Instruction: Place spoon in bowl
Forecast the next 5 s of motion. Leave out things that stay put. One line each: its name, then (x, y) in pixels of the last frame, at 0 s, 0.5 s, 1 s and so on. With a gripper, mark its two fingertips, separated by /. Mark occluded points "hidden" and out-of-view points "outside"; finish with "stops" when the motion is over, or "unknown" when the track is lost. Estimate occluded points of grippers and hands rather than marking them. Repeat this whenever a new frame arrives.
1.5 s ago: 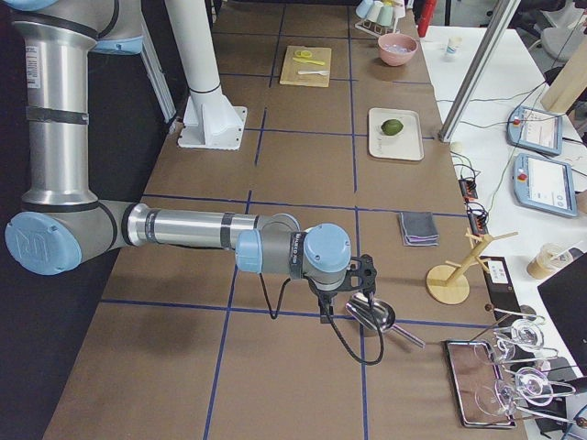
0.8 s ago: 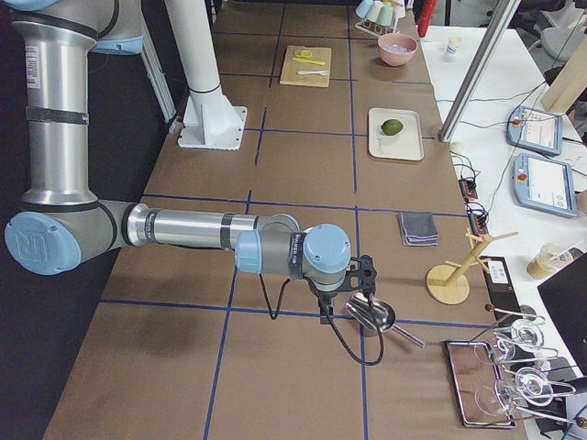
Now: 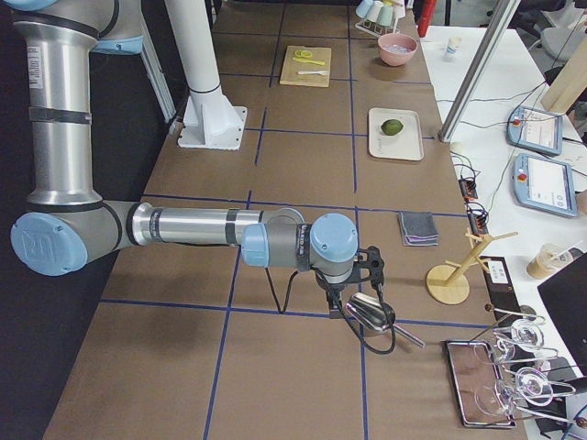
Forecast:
light green bowl: hidden hidden hidden (319, 251) (319, 251) (319, 251) hidden hidden hidden (321, 117) (319, 119)
robot's right gripper: (330, 275)/(334, 309) (334, 274)/(335, 307) (336, 252)/(332, 282) (325, 248)/(322, 276) (317, 248)/(316, 274) (318, 252)/(316, 270) (319, 251)/(319, 253) (333, 205)/(333, 207) (334, 159)/(334, 160) (316, 128)/(316, 129) (308, 124)/(308, 125)

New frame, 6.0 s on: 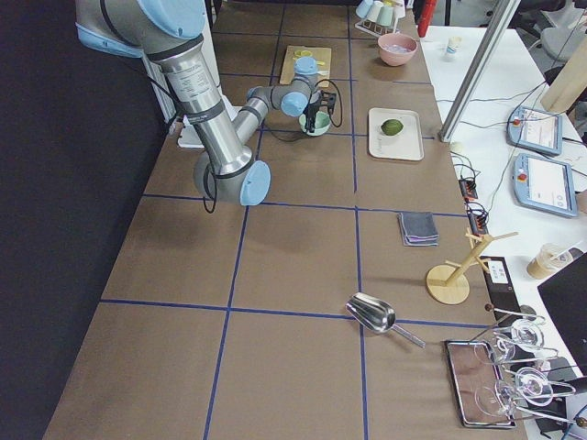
robot's left gripper: outside outside outside (329, 12)/(329, 19) (319, 45)/(320, 54) (315, 61)/(316, 70) (314, 65)/(314, 74) (313, 68)/(313, 76) stops
robot's right gripper: (312, 129)/(312, 132) (317, 116)/(314, 130) (328, 118)/(325, 135) (337, 132)/(338, 150) (343, 151)/(347, 170) (345, 160)/(349, 180) stops

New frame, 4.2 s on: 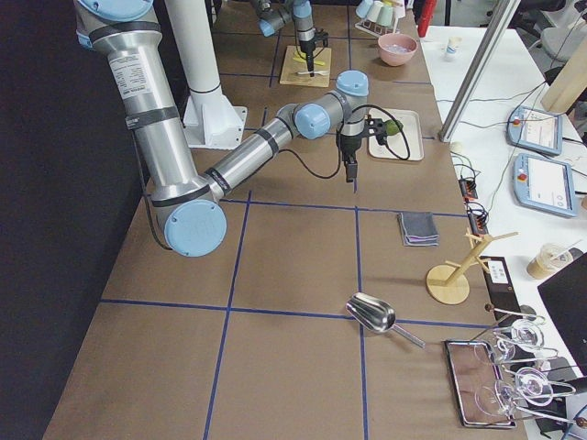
white spoon: (314, 72) (313, 71) (313, 69) (309, 76) (305, 87) (305, 104) (306, 121) stops
robot's left gripper: (313, 68)/(313, 75) (313, 71)/(313, 74) (312, 69)/(312, 71) (309, 67)/(309, 69) (303, 87)/(304, 88) (304, 110)/(305, 111) (305, 115)/(307, 117) (306, 105)/(312, 113) (316, 70)/(319, 79) (324, 38)/(325, 47) (329, 10)/(329, 19)
robot's right gripper: (345, 161)/(349, 181) (345, 162)/(349, 181) (345, 162)/(349, 181) (345, 171)/(350, 192) (339, 201)/(346, 225) (333, 214)/(340, 241) (333, 214)/(340, 241) (332, 215)/(339, 243) (329, 245)/(336, 275) (329, 275)/(334, 308) (333, 280)/(339, 313)

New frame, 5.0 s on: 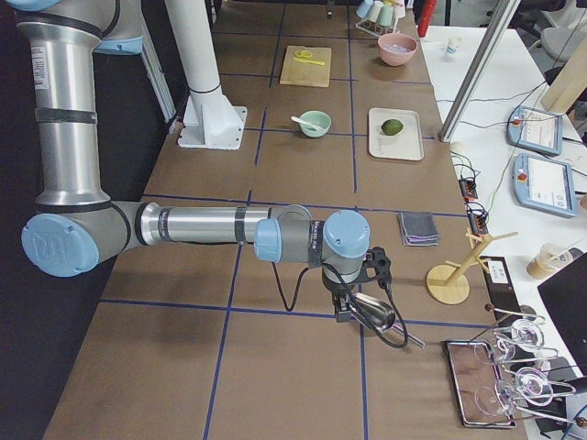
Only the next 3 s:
robot's left gripper: (330, 9)/(329, 18) outside/(332, 3) outside outside stops

